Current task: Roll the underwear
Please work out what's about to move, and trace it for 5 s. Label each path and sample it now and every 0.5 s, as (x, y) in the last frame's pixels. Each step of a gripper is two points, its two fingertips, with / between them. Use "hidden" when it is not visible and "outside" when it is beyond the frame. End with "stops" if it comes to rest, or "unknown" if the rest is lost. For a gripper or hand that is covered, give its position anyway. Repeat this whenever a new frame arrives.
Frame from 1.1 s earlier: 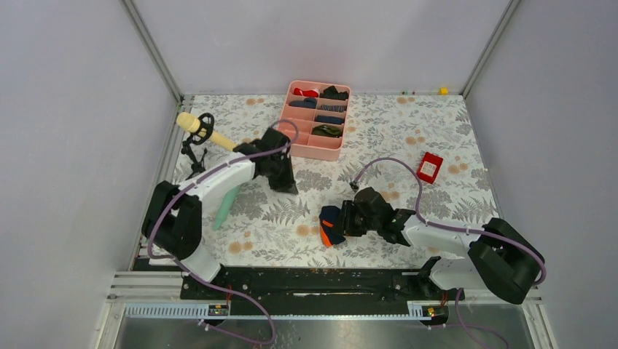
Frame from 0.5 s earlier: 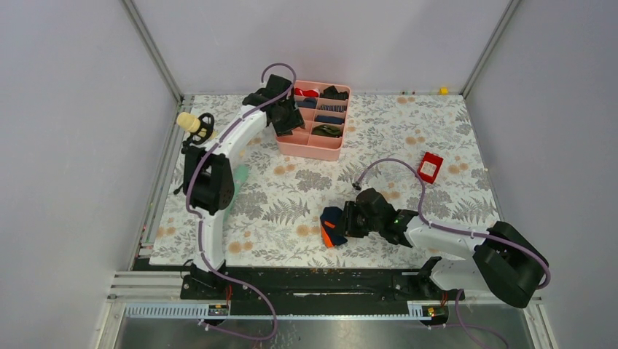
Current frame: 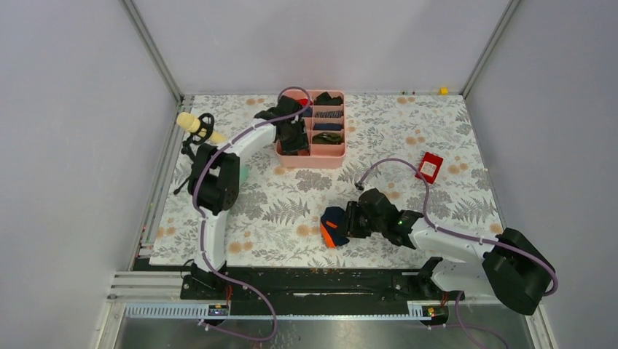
navy and orange underwear: (334, 226) (347, 227) (341, 198) (328, 181) (317, 185) (306, 189) (302, 191) (302, 192) (302, 193) (305, 194) (308, 194)
pink divided organizer tray: (311, 129) (321, 160) (321, 163) stops
robot's left gripper: (298, 155)/(309, 152) (305, 193)/(316, 192) (308, 177)/(319, 177) (276, 161)/(287, 158) (270, 169)/(281, 166) (259, 167)/(270, 163) (259, 171)/(269, 167) stops
robot's right gripper: (335, 231)/(339, 232) (348, 233)/(352, 233) (351, 211)/(355, 210) (326, 175)/(330, 173) (320, 167)/(324, 164) (310, 190)/(312, 185) (309, 196)/(312, 191) (302, 199)/(304, 194) (312, 197)/(314, 192) (315, 198)/(317, 194) (310, 195)/(317, 183)

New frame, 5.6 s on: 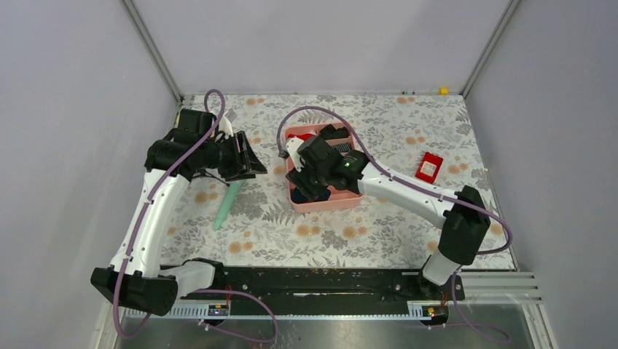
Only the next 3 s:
robot's right gripper: (303, 193)/(313, 181) (293, 177)/(299, 174) (295, 183)/(301, 181) (297, 195)/(301, 193) (294, 201)/(299, 199) (290, 190)/(299, 185) (302, 192)/(302, 192)

